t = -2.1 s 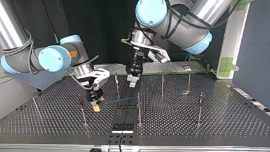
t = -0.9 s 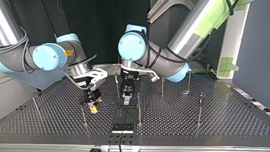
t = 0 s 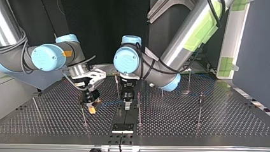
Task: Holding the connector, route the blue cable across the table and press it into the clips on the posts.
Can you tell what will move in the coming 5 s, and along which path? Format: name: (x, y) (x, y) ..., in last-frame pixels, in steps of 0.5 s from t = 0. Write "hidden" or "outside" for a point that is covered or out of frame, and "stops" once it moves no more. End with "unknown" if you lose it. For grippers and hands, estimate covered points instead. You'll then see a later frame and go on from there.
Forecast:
blue cable with connector: (161, 87) (161, 87) (162, 86) (162, 84) (161, 82) (158, 79) (156, 79) (156, 80) (155, 81) (154, 82) (153, 82)
robot's left gripper: (126, 105) (125, 104) (128, 99) (127, 91) (128, 84) (130, 73) (129, 66) (126, 73) (127, 78) (128, 86) (126, 87)
robot's right gripper: (96, 107) (96, 106) (99, 104) (102, 93) (101, 86) (102, 77) (102, 74) (101, 73) (97, 75) (93, 76) (89, 78)

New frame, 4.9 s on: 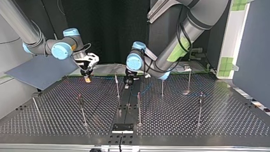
robot's left gripper: (127, 88) (125, 82) (126, 75) (120, 69) (107, 65) (109, 68) (104, 72) (104, 79) (103, 81) (103, 80) (105, 83)
robot's right gripper: (90, 78) (87, 78) (90, 79) (89, 79) (88, 79) (86, 81) (85, 81) (85, 81) (85, 81) (85, 81) (82, 87)

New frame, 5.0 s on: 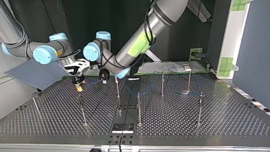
blue cable with connector: (150, 83) (147, 83) (144, 84) (143, 84) stops
robot's left gripper: (105, 83) (100, 89) (97, 89) (94, 96) (96, 102) (98, 104) (95, 100) (95, 96) (93, 92) (99, 96) (95, 92)
robot's right gripper: (82, 87) (73, 93) (68, 95) (67, 96) (64, 98) (60, 98) (59, 98) (60, 98) stops

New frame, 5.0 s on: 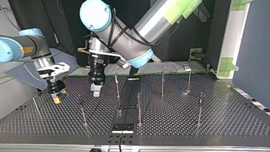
robot's left gripper: (95, 92) (99, 86) (105, 80) (112, 70) (121, 64) (133, 62) (137, 56) (143, 50) (145, 48) stops

